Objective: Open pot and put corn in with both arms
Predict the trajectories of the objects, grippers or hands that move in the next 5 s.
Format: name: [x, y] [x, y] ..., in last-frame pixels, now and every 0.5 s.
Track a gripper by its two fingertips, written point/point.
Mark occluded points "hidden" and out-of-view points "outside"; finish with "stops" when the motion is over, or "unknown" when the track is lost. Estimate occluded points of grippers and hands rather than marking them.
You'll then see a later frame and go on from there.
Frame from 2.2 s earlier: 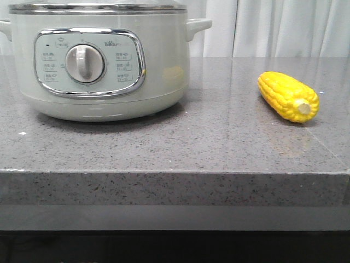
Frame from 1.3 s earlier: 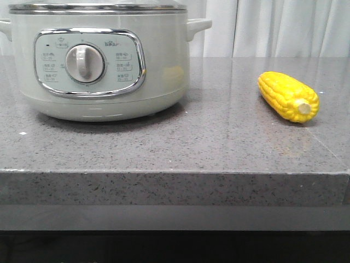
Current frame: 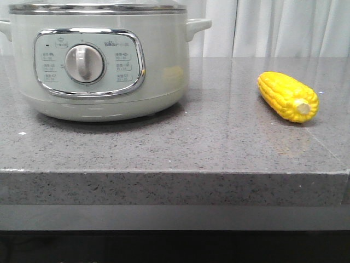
glass pot lid with metal rim: [98, 4] [98, 4] [98, 4] [98, 4] [98, 4] [97, 4] [96, 3] hidden hidden [11, 8] hidden
robot's right gripper: outside outside outside outside outside outside outside outside outside [318, 40]/outside [264, 91]/[301, 95]

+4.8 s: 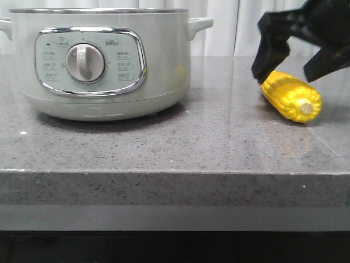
yellow corn cob: [289, 96] [288, 94] hidden [124, 3] hidden hidden hidden hidden hidden hidden hidden
robot's right gripper: [273, 70]/[312, 75] [269, 91]/[293, 94] outside outside outside/[144, 1] outside outside outside outside stops

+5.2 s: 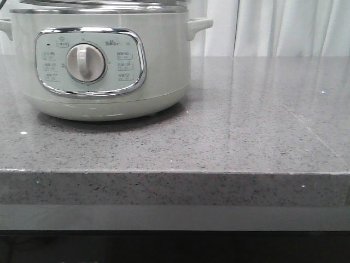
glass pot lid with metal rim: [105, 2] [102, 2] [95, 3] stops

